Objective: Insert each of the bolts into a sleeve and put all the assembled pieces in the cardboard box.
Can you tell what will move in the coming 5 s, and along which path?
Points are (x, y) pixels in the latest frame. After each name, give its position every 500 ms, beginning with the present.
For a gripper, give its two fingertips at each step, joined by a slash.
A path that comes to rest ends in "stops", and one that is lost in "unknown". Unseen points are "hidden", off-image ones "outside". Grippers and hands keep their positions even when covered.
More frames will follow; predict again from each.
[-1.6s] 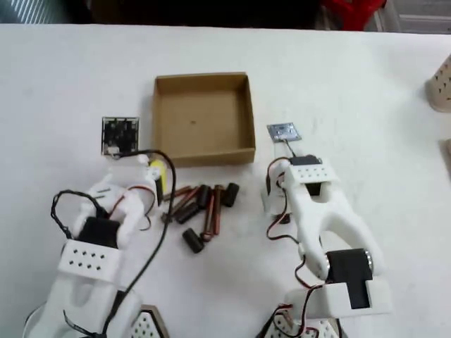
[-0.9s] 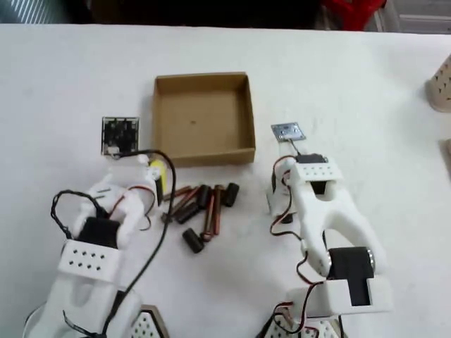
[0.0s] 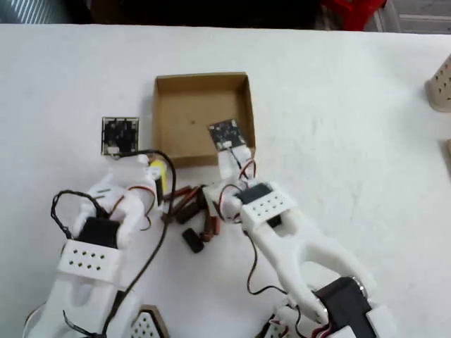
black sleeve: hidden hidden hidden (206, 175) (197, 182) (193, 185) (191, 187) (189, 188) (188, 190) (186, 193) (185, 194)
left gripper: (152, 194)/(161, 193) (152, 193)/(161, 192) (152, 192)/(161, 191) (152, 192)/(161, 190) (152, 192)/(161, 190) (156, 185)/(166, 183) (162, 173)/(173, 172) (168, 162)/(180, 161) (170, 162)/(182, 161) (172, 164)/(184, 164) (173, 168)/(185, 168)
right gripper: (221, 208)/(235, 203) (214, 195)/(228, 190) (206, 182)/(221, 178) (198, 173)/(213, 169) (190, 181)/(204, 176) (185, 185)/(200, 179) (184, 187)/(198, 180) (182, 188)/(196, 181) (181, 190)/(195, 183) (179, 192)/(193, 186) (179, 194)/(193, 188)

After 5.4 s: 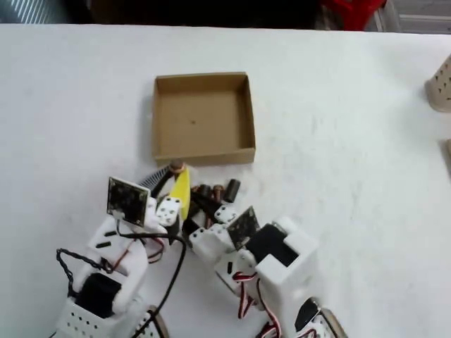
copper bolt: (179, 176) (177, 175) (177, 179) (179, 182) (182, 186) (185, 189) (186, 191) (187, 194) (188, 195) (196, 190) (207, 178)
black sleeve: (183, 197) (180, 201) (180, 201) (181, 199) (183, 196) (185, 194) (186, 194) (187, 194) (187, 194) (195, 189) (206, 177)
left gripper: (173, 169)/(185, 168) (171, 168)/(183, 167) (171, 172)/(183, 171) (173, 175)/(184, 175) (176, 179)/(188, 179) (179, 182)/(191, 183) (174, 183)/(219, 200) (147, 170)/(202, 183) (118, 160)/(133, 159) (130, 188)/(141, 188) (119, 207)/(131, 207)
right gripper: (177, 199)/(191, 192) (173, 205)/(187, 198) (173, 204)/(187, 197) (174, 202)/(188, 195) (176, 198)/(191, 191) (178, 194)/(193, 187) (178, 194)/(194, 187) (180, 194)/(195, 187) (180, 194)/(195, 187) (187, 189)/(203, 182) (199, 177)/(215, 172)

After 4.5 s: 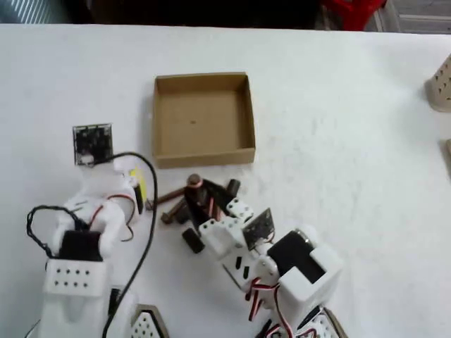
copper bolt: (196, 190) (207, 178) (218, 166) (240, 159) (257, 148) (250, 120) (244, 119) (239, 125) (242, 126) (244, 127) (246, 127)
black sleeve: (195, 189) (206, 177) (218, 165) (240, 158) (258, 153) hidden hidden (238, 118) (241, 118) (244, 119) (245, 120)
left gripper: (130, 188)/(141, 188) (119, 207)/(131, 207) (109, 227)/(121, 227) (110, 228)/(121, 228) (110, 230)/(121, 230) stops
right gripper: (187, 189)/(203, 182) (199, 177)/(215, 172) (210, 166)/(226, 162) (232, 161)/(249, 157) (249, 150)/(265, 146) (243, 116)/(258, 114) (237, 114)/(252, 111) (231, 118)/(246, 115) (238, 117)/(256, 115) (244, 116)/(267, 114) (244, 127)/(269, 125)

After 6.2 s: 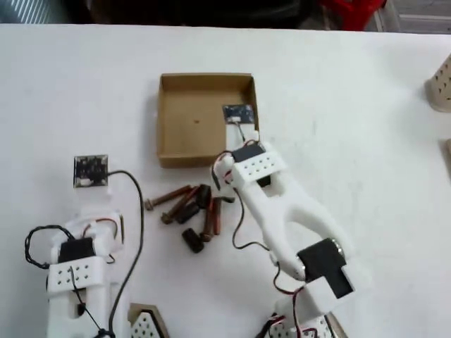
black sleeve: (232, 191) (232, 191) (232, 192) (241, 196) (278, 209) (290, 210) (303, 210) (314, 211) stops
left gripper: (110, 232)/(121, 232) (110, 232)/(121, 232) (110, 232)/(121, 232) (110, 232)/(121, 232) (111, 227)/(122, 227) (148, 219)/(159, 220) (184, 211)/(197, 213) (214, 205)/(229, 209) (216, 208)/(237, 212) (217, 207)/(234, 210) (219, 207)/(230, 209)
right gripper: (221, 196)/(240, 190) (220, 196)/(241, 190) (225, 195)/(240, 191) (234, 198)/(248, 194) (271, 208)/(285, 207) (283, 208)/(298, 208) (296, 208)/(311, 209) (307, 208)/(321, 210) stops

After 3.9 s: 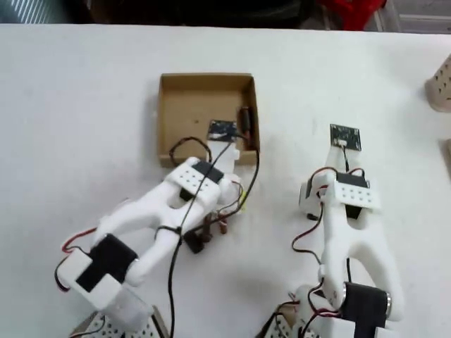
black sleeve: (314, 211) (314, 211) (314, 211) (312, 211) (304, 212) hidden (234, 178) (217, 165) (209, 162) (207, 165) (197, 183)
copper bolt: (219, 208) (221, 208) (223, 208) (223, 207) (215, 203) (194, 190) (168, 177) (164, 175) hidden hidden (158, 156)
left gripper: (216, 208)/(238, 212) (217, 207)/(235, 211) (219, 207)/(231, 209) (219, 206)/(227, 208) (211, 201)/(221, 203) (190, 185)/(200, 186) (164, 171)/(175, 170) (160, 169)/(170, 167) (158, 168)/(168, 166) (158, 168)/(168, 165) (153, 154)/(165, 151)
right gripper: (307, 208)/(321, 210) (307, 208)/(321, 210) (307, 208)/(321, 210) (305, 208)/(320, 210) (292, 209)/(307, 210) (264, 203)/(279, 201) (226, 180)/(242, 175) (208, 165)/(225, 161) (201, 162)/(217, 156) (199, 165)/(215, 159) (189, 183)/(204, 177)

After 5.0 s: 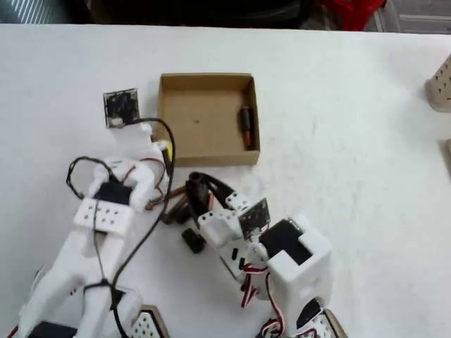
black sleeve: (197, 183) (197, 183) (197, 183) (193, 185) (190, 189) (189, 191) (188, 193) (187, 195) stops
copper bolt: (158, 156) (160, 154) (162, 152) (172, 161) (179, 165) (182, 166) (183, 168) (184, 170) (184, 173) (184, 177) (185, 181)
left gripper: (153, 154)/(165, 151) (154, 149)/(166, 147) (155, 144)/(168, 143) (166, 153)/(179, 152) (172, 158)/(185, 158) (176, 160)/(188, 161) (177, 162)/(189, 163) (178, 163)/(190, 165) (178, 167)/(191, 169) (178, 171)/(191, 173) (178, 175)/(191, 177)
right gripper: (189, 183)/(204, 177) (189, 183)/(204, 177) (189, 183)/(204, 177) (186, 185)/(201, 179) (183, 189)/(198, 182) (182, 192)/(197, 185) (181, 194)/(196, 187) (180, 197)/(195, 190) stops

